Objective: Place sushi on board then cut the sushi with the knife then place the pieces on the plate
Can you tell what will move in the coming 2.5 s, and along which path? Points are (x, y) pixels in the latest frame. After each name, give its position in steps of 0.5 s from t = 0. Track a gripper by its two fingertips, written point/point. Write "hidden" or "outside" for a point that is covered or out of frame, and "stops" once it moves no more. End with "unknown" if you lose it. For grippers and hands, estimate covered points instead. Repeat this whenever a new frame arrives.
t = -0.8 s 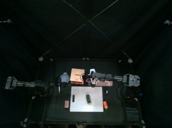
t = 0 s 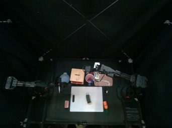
red plastic knife: (87, 73) (90, 76) (91, 84) (90, 88) (90, 90) (90, 90)
robot's left gripper: (69, 84)/(69, 84) (70, 83)/(70, 84) (70, 83)/(70, 83) (72, 83)/(72, 87) (76, 85)/(76, 91) (79, 86)/(79, 93)
robot's right gripper: (94, 73)/(94, 72) (96, 76)/(96, 76) (97, 85)/(97, 84) (97, 90)/(97, 89) (96, 91)/(96, 90) (95, 92)/(95, 91)

